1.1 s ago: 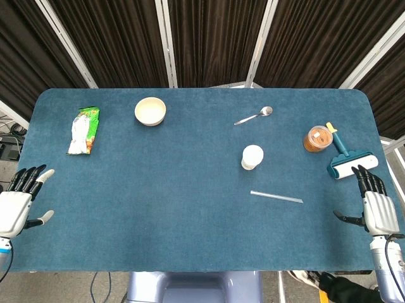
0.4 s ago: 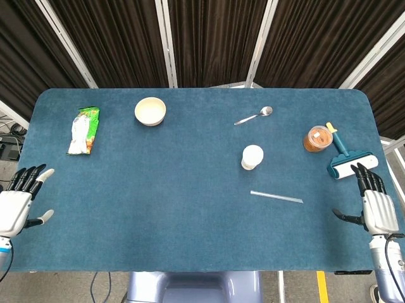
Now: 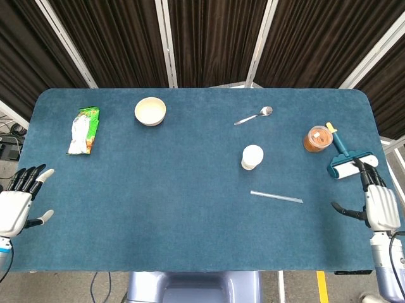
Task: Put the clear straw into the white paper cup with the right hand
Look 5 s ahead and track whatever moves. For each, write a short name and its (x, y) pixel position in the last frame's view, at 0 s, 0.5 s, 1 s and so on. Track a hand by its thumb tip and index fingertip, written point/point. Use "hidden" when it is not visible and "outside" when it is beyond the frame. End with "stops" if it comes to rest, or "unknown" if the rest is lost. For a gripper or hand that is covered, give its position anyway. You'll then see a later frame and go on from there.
clear straw: (277, 197) (277, 197) (277, 197) (277, 197) (277, 197) (277, 197) (277, 197) (277, 196) (276, 194) (275, 182) (279, 148)
right robot hand: (332, 203)/(354, 159) (302, 198)/(308, 177) (274, 195)/(277, 184) (268, 198)/(270, 190) (265, 198)/(267, 191) (264, 199)/(266, 191) (265, 199)/(267, 192) (267, 198)/(269, 192) (266, 196)/(267, 190) (267, 183)/(269, 176) (277, 145)/(282, 140)

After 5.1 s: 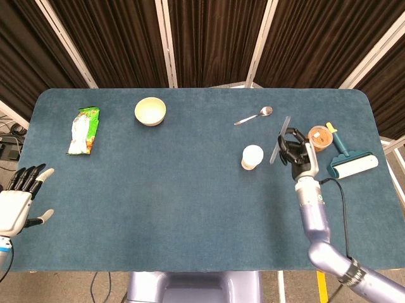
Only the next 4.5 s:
clear straw: (280, 140) (271, 130) (264, 133) (262, 138) (257, 146) (258, 149) (263, 150) stops
right robot hand: (280, 137)/(285, 131) (271, 127)/(276, 123) (264, 131)/(268, 128) (261, 134)/(266, 130) (258, 139)/(264, 136) (258, 140)/(264, 138) (261, 140)/(267, 136) (277, 141)/(285, 132) (302, 149)/(314, 131) (324, 184)/(340, 148)

